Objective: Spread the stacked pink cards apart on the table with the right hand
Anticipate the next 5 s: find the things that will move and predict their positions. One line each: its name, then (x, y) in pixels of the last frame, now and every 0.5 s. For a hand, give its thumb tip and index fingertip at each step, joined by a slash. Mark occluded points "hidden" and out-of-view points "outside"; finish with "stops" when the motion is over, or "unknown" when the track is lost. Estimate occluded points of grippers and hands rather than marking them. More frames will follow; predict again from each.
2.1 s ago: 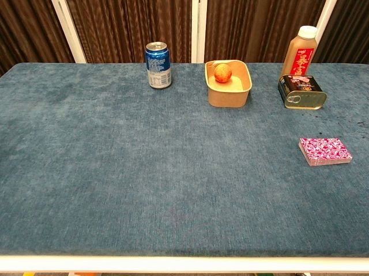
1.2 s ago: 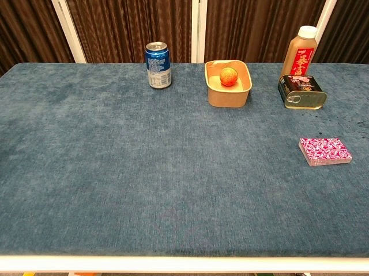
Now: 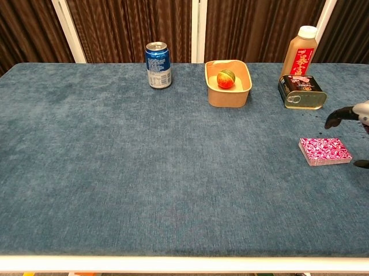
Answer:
pink patterned card packet: (326, 150) (326, 150) (326, 150) (326, 150) (325, 149) (325, 146) (325, 142) (279, 136) (248, 143) (252, 151) (252, 151)
right robot hand: (355, 163)/(327, 126) (338, 164)/(314, 131) (332, 164)/(309, 132) (329, 164)/(308, 135) (328, 162)/(309, 137) (327, 159)/(309, 134) (326, 155)/(309, 129) (284, 150)/(265, 124) (252, 156)/(235, 132) (263, 161)/(240, 132) (295, 149)/(271, 118)

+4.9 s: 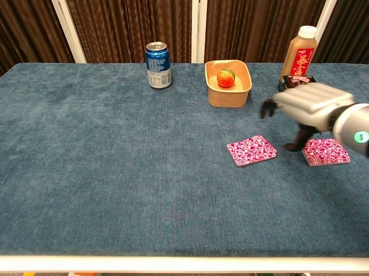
pink patterned card packet: (324, 152) (324, 152) (324, 152) (324, 152) (324, 152) (324, 152) (324, 152) (324, 152) (324, 150) (321, 143) (301, 124)
right robot hand: (287, 147)/(262, 116) (330, 158)/(304, 124) (329, 162)/(305, 129) (329, 164)/(306, 132) (327, 166)/(305, 136) (326, 166)/(307, 139) (325, 166)/(307, 141) (325, 166)/(307, 141) (325, 164)/(308, 139) (322, 157)/(305, 132) (301, 138)/(286, 115)

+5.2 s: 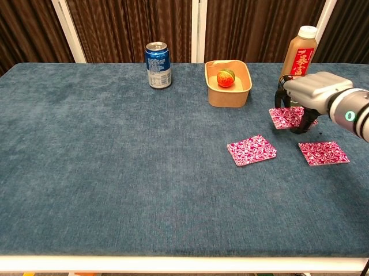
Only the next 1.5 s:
pink patterned card packet: (293, 117) (285, 121) stops
right robot hand: (292, 130)/(278, 108) (285, 133)/(271, 112) (284, 133)/(262, 93) (342, 119)/(311, 59)

